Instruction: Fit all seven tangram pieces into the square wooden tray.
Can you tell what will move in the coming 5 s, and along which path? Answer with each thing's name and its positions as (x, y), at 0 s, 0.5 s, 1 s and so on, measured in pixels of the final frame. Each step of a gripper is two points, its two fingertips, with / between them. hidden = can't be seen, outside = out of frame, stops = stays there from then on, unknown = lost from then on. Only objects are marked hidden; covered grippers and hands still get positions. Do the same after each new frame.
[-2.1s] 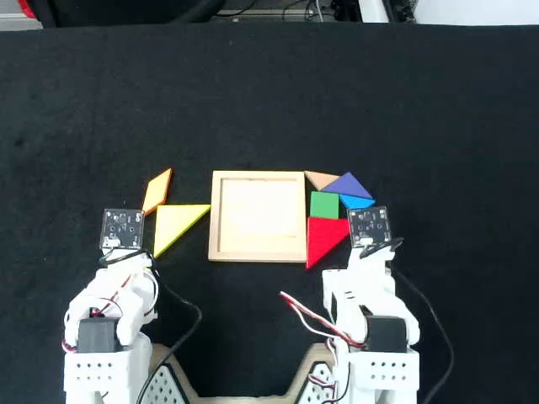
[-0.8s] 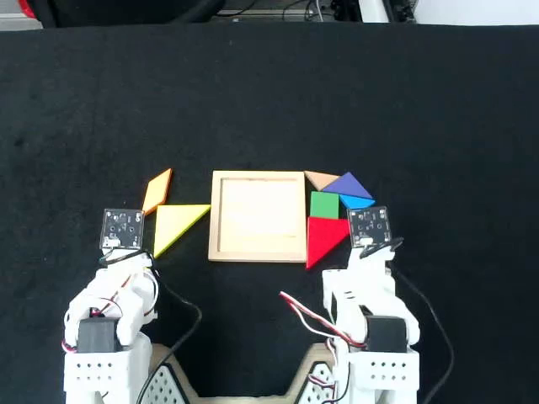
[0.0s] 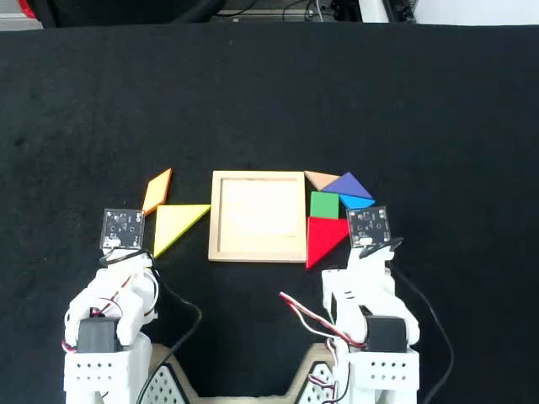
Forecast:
left gripper: (126, 255)/(133, 255) (130, 254)/(136, 254) (121, 241)/(129, 242) (92, 207)/(99, 208) (114, 191)/(131, 205) (133, 196)/(154, 220) (148, 205)/(171, 239) (160, 211)/(186, 252) (161, 207)/(187, 243) (158, 206)/(179, 237) (159, 206)/(179, 238)
right gripper: (354, 255)/(360, 254) (354, 255)/(360, 254) (348, 232)/(355, 232) (349, 194)/(356, 194) (346, 199)/(354, 200) (345, 205)/(353, 204) (345, 207)/(353, 206) (345, 209)/(353, 208) (345, 209)/(353, 208) (344, 209)/(352, 208) (339, 211)/(347, 210)

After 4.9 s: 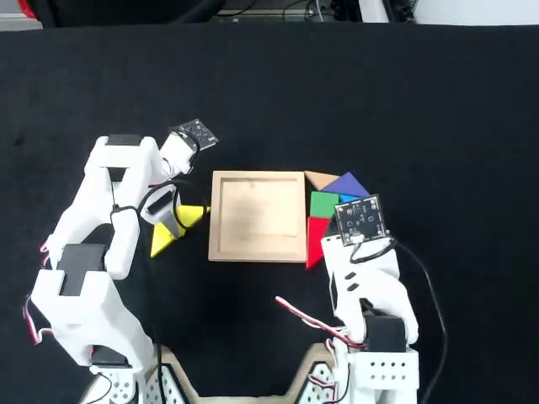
large yellow triangle: (173, 223) (174, 223) (175, 224) (178, 225) (181, 226) (180, 222) (179, 218) (178, 215) (180, 214) (202, 217) (223, 220)
square wooden tray: (258, 216) (259, 217) (261, 217) (266, 218) (271, 219) stops
large red triangle: (324, 235) (325, 235) (327, 236) (333, 235) (339, 235) stops
left gripper: (158, 206)/(179, 237) (160, 207)/(179, 239) (161, 209)/(180, 240) (166, 209)/(182, 238) (170, 209)/(184, 235) (170, 207)/(183, 235) (170, 205)/(183, 234) (169, 203)/(183, 233) (174, 202)/(189, 231) (195, 205)/(207, 234) (216, 208)/(224, 237)
right gripper: (339, 211)/(347, 210) (339, 211)/(347, 210) (339, 211)/(347, 210) (339, 211)/(347, 210) (339, 211)/(347, 210) (339, 211)/(347, 210) (339, 211)/(347, 210) (339, 212)/(347, 211) (342, 212)/(349, 212) (362, 209)/(369, 210) (382, 206)/(390, 207)

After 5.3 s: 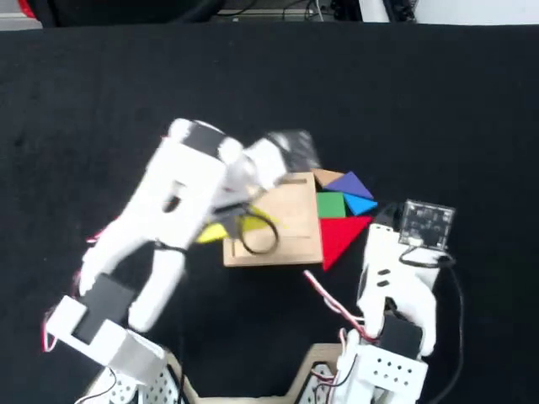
large yellow triangle: (237, 222) (273, 241) (271, 227) (271, 233) (270, 235) (270, 236) (270, 236) (270, 236) (269, 237) (267, 242) (265, 246)
left gripper: (229, 210)/(235, 238) (269, 226)/(274, 255) (269, 214)/(275, 242) (269, 216)/(278, 249) (246, 192)/(258, 225) (165, 177)/(183, 206) (113, 203)/(137, 215) (122, 225)/(149, 228) stops
right gripper: (394, 204)/(402, 206) (401, 205)/(408, 207) (402, 204)/(409, 206) (399, 204)/(406, 206) (390, 202)/(398, 204) (351, 204)/(359, 204) (328, 195)/(336, 193) (291, 210)/(299, 206) (286, 229)/(293, 226) (293, 223)/(300, 220) (300, 218)/(308, 215)

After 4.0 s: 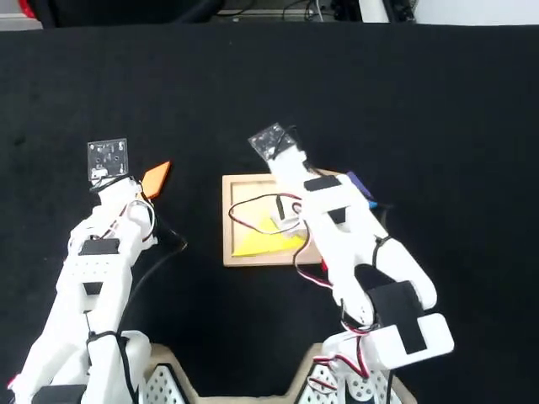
large yellow triangle: (269, 237) (267, 242) (265, 246) (264, 250) stops
square wooden tray: (271, 219) (268, 221) (265, 224) stops
left gripper: (124, 226)/(151, 230) (124, 226)/(151, 230) (125, 226)/(152, 230) (125, 226)/(152, 230) (112, 210)/(140, 213) (129, 180)/(159, 185) (136, 176)/(168, 184) (128, 172)/(157, 179) (128, 167)/(157, 173) (136, 174)/(169, 182) (133, 169)/(163, 178)
right gripper: (286, 229)/(293, 226) (293, 223)/(300, 220) (300, 218)/(308, 215) (307, 212)/(315, 210) (293, 201)/(300, 198) (314, 218)/(321, 215) (318, 218)/(326, 215) stops

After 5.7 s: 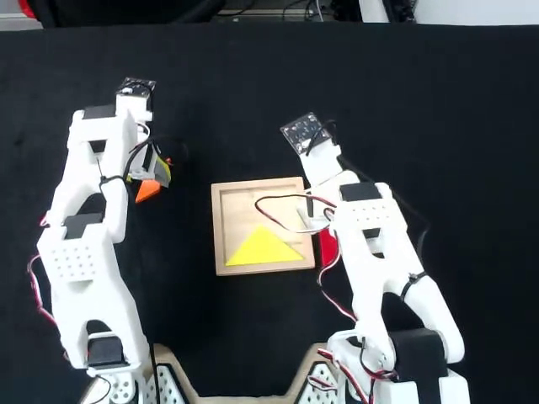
orange parallelogram: (152, 181) (151, 181) (148, 181) (150, 180) (148, 180) (146, 181) (146, 181) (145, 181) (137, 181) stops
left gripper: (131, 177)/(167, 186) (130, 174)/(165, 184) (128, 172)/(163, 181) (124, 165)/(157, 174) (129, 166)/(163, 175) (126, 164)/(160, 172) (124, 170)/(158, 179) (119, 167)/(150, 176) (120, 174)/(153, 184) (125, 175)/(157, 184) (108, 168)/(133, 176)

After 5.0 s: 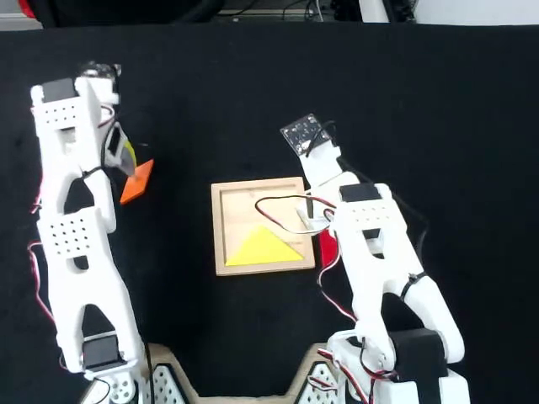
orange parallelogram: (136, 182) (146, 182) (156, 181) (160, 181) (165, 181) (165, 181) (164, 181) (164, 182) (212, 193) (277, 203) (291, 214)
left gripper: (108, 168)/(133, 176) (124, 174)/(143, 181) (137, 174)/(155, 181) (145, 176)/(166, 184) (155, 179)/(178, 189) (156, 179)/(177, 190) (155, 179)/(174, 193) (154, 179)/(172, 195) (203, 187)/(226, 187) (268, 201)/(292, 197) (281, 215)/(304, 207)
right gripper: (318, 221)/(325, 217) (318, 221)/(325, 217) (318, 221)/(325, 217) (318, 221)/(325, 217) (318, 221)/(325, 217) (318, 220)/(325, 217) (318, 220)/(326, 217) (319, 220)/(327, 216) (384, 206)/(391, 207) (403, 201)/(411, 203) (404, 200)/(412, 202)

